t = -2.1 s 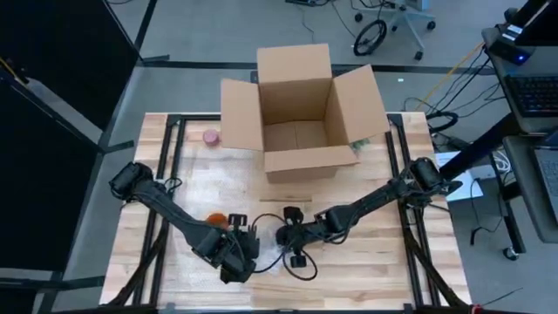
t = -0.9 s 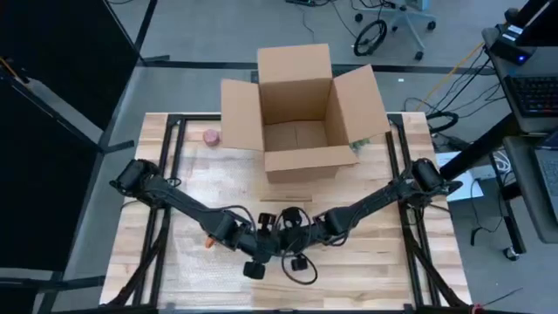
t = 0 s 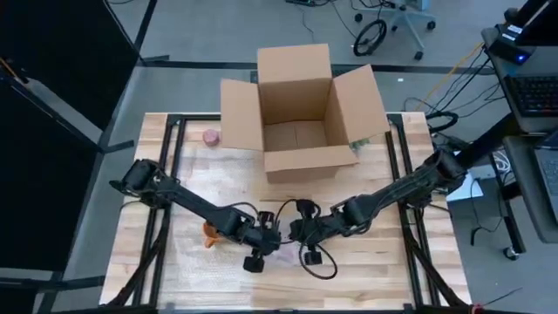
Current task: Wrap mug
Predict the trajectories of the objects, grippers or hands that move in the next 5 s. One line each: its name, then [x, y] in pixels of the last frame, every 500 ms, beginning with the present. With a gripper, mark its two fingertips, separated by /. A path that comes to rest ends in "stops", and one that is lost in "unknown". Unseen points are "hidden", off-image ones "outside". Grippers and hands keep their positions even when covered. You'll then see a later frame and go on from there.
left gripper: [278, 235]/[278, 239] [281, 236]/[281, 240] [289, 242]/[289, 245] [289, 242]/[289, 245] [290, 240]/[289, 244] [290, 239]/[289, 243] [291, 240]/[290, 243] [291, 241]/[290, 244] [291, 242]/[290, 245] stops
right gripper: [289, 228]/[290, 240] [295, 235]/[296, 246] [292, 242]/[293, 247] [292, 243]/[292, 247] [292, 243]/[292, 247] [292, 243]/[292, 248] [299, 240]/[299, 247] [307, 237]/[307, 247] [315, 235]/[315, 247] [308, 237]/[309, 250] [301, 242]/[302, 257]

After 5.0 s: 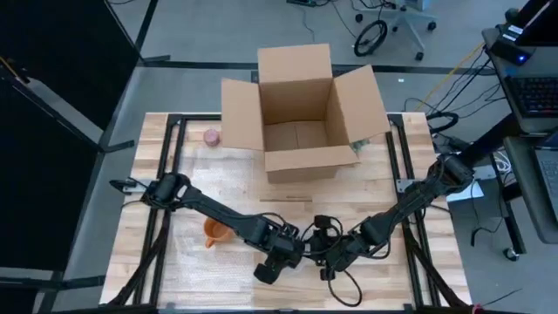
clear bubble wrap sheet: [287, 249] [287, 249] [286, 249] [285, 249] [284, 249] [284, 249] [281, 247] [277, 244] [273, 243] [267, 241] [261, 240]
left gripper: [295, 245]/[294, 248] [295, 245]/[294, 248] [295, 245]/[294, 248] [293, 246]/[292, 249] [292, 246]/[291, 249] [291, 244]/[290, 247] [290, 241]/[289, 244] [288, 236]/[287, 239] [286, 235]/[285, 238] [282, 234]/[281, 237] [280, 233]/[279, 235]
right gripper: [301, 242]/[302, 257] [297, 256]/[296, 271] [289, 250]/[289, 265] [287, 251]/[287, 264] [286, 253]/[286, 262] [286, 255]/[286, 260] [286, 256]/[286, 259] [285, 255]/[285, 259] [282, 253]/[282, 256] [279, 248]/[279, 253] [281, 245]/[281, 252]

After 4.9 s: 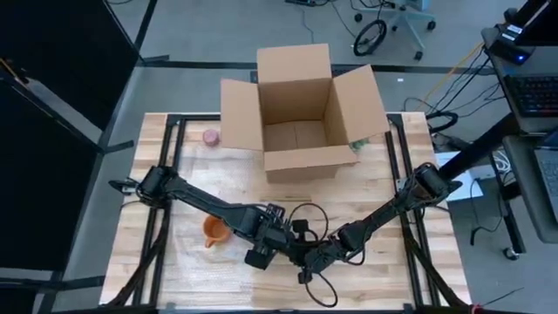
pink mug: hidden hidden hidden hidden hidden [265, 242] [268, 243] [274, 246] [276, 248] [277, 248] [282, 250]
clear bubble wrap sheet: [262, 240] [259, 239] [259, 239] [258, 237] [258, 237] [259, 236] [262, 239] [269, 246] [273, 246] [276, 245] [280, 246]
left gripper: [280, 233]/[279, 235] [280, 233]/[279, 235] [280, 232]/[279, 235] [276, 228]/[276, 230] [269, 226]/[269, 229] [263, 224]/[262, 227] [264, 229]/[263, 232] [269, 237]/[268, 241] [273, 237]/[272, 241] [275, 238]/[274, 242] [281, 241]/[280, 245]
right gripper: [278, 246]/[278, 251] [292, 239]/[291, 253] [280, 239]/[280, 251] [282, 243]/[282, 249] [281, 244]/[281, 249] [279, 245]/[279, 249] [279, 246]/[279, 249] [278, 247]/[278, 251] [283, 242]/[284, 248] [286, 239]/[287, 251] [283, 237]/[285, 248]

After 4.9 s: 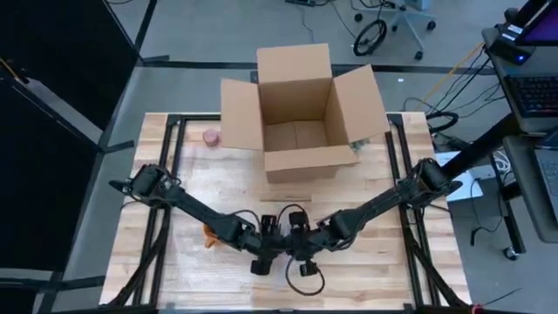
pink mug: [281, 249] [288, 251] hidden hidden hidden hidden [292, 254] [292, 254] [292, 254] [290, 256] [289, 257]
clear bubble wrap sheet: [279, 246] [286, 246] [286, 248] [288, 249] [290, 249] [292, 249] [294, 249] [294, 249] [294, 249] [292, 252] [290, 254]
left gripper: [282, 242]/[281, 245] [278, 237]/[277, 247] [273, 232]/[271, 249] [279, 233]/[277, 251] [289, 238]/[287, 256] [290, 239]/[288, 258] [290, 241]/[289, 260] stops
right gripper: [283, 236]/[285, 249] [283, 238]/[284, 244] [281, 239]/[282, 242] [281, 239]/[282, 242] [286, 233]/[286, 238] [295, 220]/[294, 227] [305, 206]/[303, 215] [293, 215]/[295, 225] [291, 226]/[294, 239] [290, 240]/[291, 252] [288, 244]/[289, 254]

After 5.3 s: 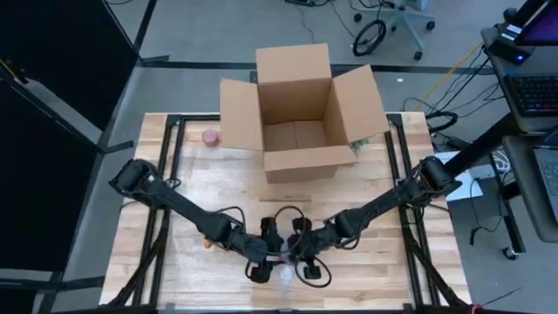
pink mug: [288, 258] [286, 264] [284, 270] [283, 271] [281, 273] [276, 276] [271, 275] [267, 276] [264, 277] [266, 277] [270, 273]
clear bubble wrap sheet: [289, 256] [289, 263] [289, 270] [288, 272] [287, 274] [281, 276] [276, 276] [272, 275] [268, 275] [269, 275] [272, 272]
left gripper: [288, 244]/[286, 263] [280, 244]/[279, 263] [272, 243]/[271, 263] [283, 248]/[281, 262] [290, 252]/[288, 260] [287, 255]/[286, 258] [280, 253]/[279, 256] [267, 257]/[266, 261] [258, 261]/[257, 265] [260, 262]/[259, 266] [267, 257]/[267, 261]
right gripper: [286, 247]/[287, 255] [287, 248]/[288, 253] [289, 249]/[289, 252] [288, 249]/[288, 253] [285, 249]/[286, 252] [282, 245]/[283, 249] [284, 246]/[284, 250] [281, 251]/[281, 255] [278, 256]/[279, 259] stops

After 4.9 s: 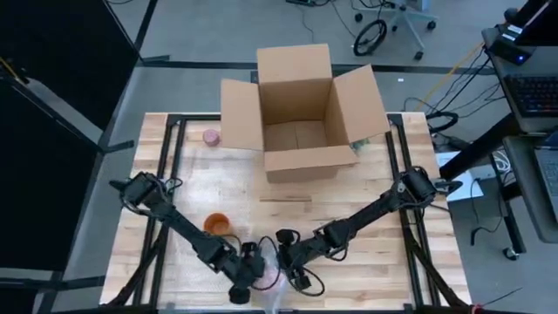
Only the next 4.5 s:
pink mug: [268, 277] [275, 265] hidden hidden [295, 254] [294, 254] [294, 254] [297, 253] [297, 253] hidden
clear bubble wrap sheet: [270, 276] [280, 258] [289, 245] [291, 241] stops
left gripper: [262, 263]/[262, 267] [279, 239]/[278, 246] [276, 229]/[275, 242] [266, 229]/[265, 242] [262, 234]/[260, 241] [264, 236]/[262, 243] stops
right gripper: [277, 259]/[278, 263] [284, 251]/[285, 255] [282, 247]/[282, 250] [285, 250]/[285, 254] [292, 250]/[292, 254] [290, 246]/[290, 251] [291, 241]/[291, 250] [304, 239]/[304, 253] [305, 243]/[303, 259] [284, 235]/[284, 249]

